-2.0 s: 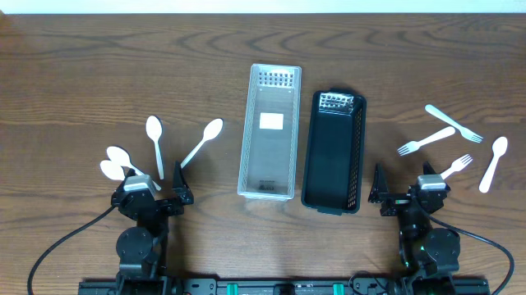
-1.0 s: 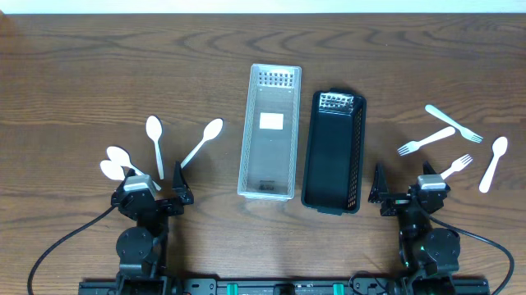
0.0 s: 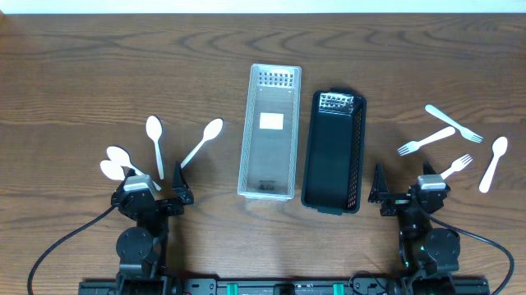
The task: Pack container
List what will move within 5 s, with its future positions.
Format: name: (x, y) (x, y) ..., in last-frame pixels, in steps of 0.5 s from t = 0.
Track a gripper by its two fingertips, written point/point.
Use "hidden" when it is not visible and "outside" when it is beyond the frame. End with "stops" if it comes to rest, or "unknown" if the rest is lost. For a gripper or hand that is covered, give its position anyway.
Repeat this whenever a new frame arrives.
robot's left gripper: (134, 170)/(176, 164) (134, 170)/(176, 164) (133, 170)/(176, 164) (133, 170)/(176, 164) (134, 170)/(176, 164) (133, 169)/(176, 164) (128, 171)/(173, 164) (122, 146)/(170, 138) (135, 154)/(180, 147) stops
robot's right gripper: (379, 165)/(423, 163) (379, 165)/(423, 163) (379, 165)/(423, 163) (379, 165)/(423, 163) (379, 165)/(423, 163) (379, 165)/(423, 163) (381, 164)/(424, 164) (388, 137)/(427, 139) (380, 142)/(385, 142) (355, 132)/(363, 133) (349, 130)/(363, 131)

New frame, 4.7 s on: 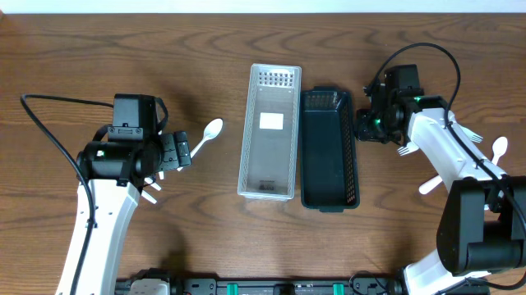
white plastic fork: (426, 141) (426, 141) (426, 141) (426, 141) (426, 141) (426, 141) (426, 141) (424, 141) (405, 132) (360, 122) (330, 133)
robot's right gripper: (353, 131)/(361, 131) (357, 129)/(373, 133) (417, 111)/(445, 139) (419, 108)/(442, 140) (399, 130)/(421, 159) (396, 133)/(415, 158) (407, 145)/(415, 156) (409, 150)/(413, 155) (391, 145)/(397, 149) (338, 130)/(346, 131) (321, 152)/(331, 153)

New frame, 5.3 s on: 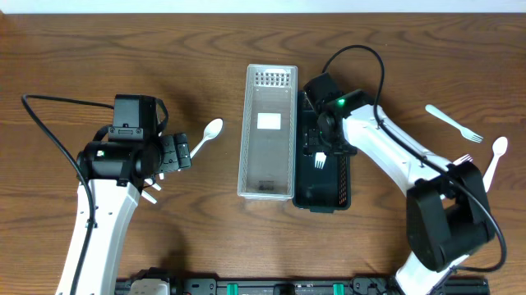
robot's right gripper: (310, 150)/(338, 151) (342, 104)/(379, 110) (454, 106)/(482, 132) (462, 106)/(479, 142) (455, 90)/(481, 119) (448, 121)/(489, 117) (452, 125)/(481, 100) (442, 138)/(465, 114) (440, 143)/(464, 123) (434, 146)/(454, 130) (434, 140)/(447, 134)

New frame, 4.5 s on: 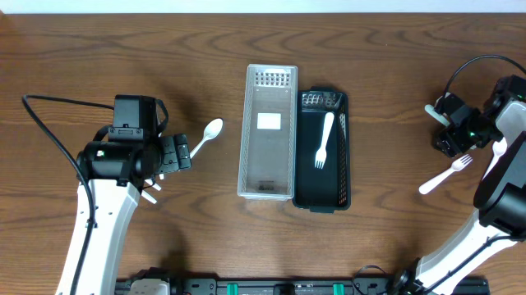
pale mint plastic fork: (451, 126) (446, 129) (442, 132) (440, 131) (406, 106) (347, 108) (326, 124) (316, 141) (310, 151) stops
robot's right gripper: (434, 146)/(454, 130) (434, 140)/(447, 134) (437, 138)/(443, 136) (440, 134)/(442, 134) (410, 116)/(412, 116) (339, 106)/(342, 106) (310, 147)/(312, 147) (301, 132)/(336, 136) (425, 98)/(458, 130) (455, 148)/(474, 183) (448, 155)/(467, 185)

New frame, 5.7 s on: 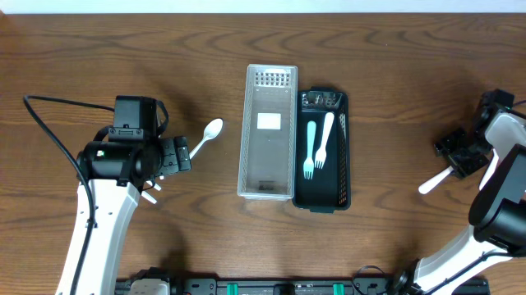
white plastic fork: (445, 173) (438, 170) (432, 170) (378, 116) (341, 142) (316, 159) stops
white plastic spoon: (494, 164) (494, 164) (494, 164) (494, 164) (494, 164) (494, 164) (494, 164) (494, 164) (494, 164) (493, 165) (474, 163)
robot's right gripper: (439, 157)/(452, 173) (439, 161)/(445, 170) (435, 168)/(436, 169) (379, 105)/(381, 106) (318, 136)/(324, 137) (328, 107)/(349, 111) (475, 98)/(507, 123) (491, 138)/(521, 164) (482, 155)/(509, 180) (492, 162)/(500, 169) (485, 163)/(487, 165)

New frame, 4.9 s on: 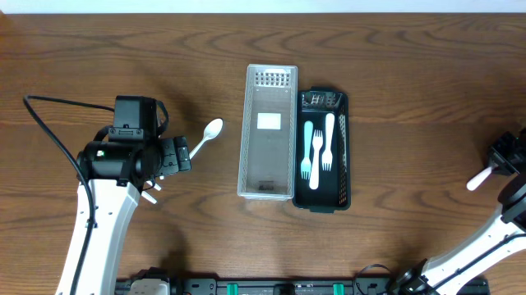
white plastic spoon: (490, 169) (410, 140) (330, 111) (313, 130) (302, 141) stops
robot's left gripper: (136, 160)/(180, 154) (136, 161)/(180, 155) (136, 161)/(180, 155) (136, 162)/(180, 156) (136, 162)/(180, 156) (154, 154)/(198, 154) (166, 104)/(208, 117) (182, 116)/(216, 130) (184, 136)/(216, 148) (195, 142)/(207, 147) (198, 147)/(202, 148)
robot's right gripper: (490, 167)/(492, 170) (441, 92)/(445, 94) (327, 111)/(331, 111) (302, 134)/(312, 134) (318, 106)/(342, 106) (428, 83)/(462, 96) (415, 108)/(447, 120) stops

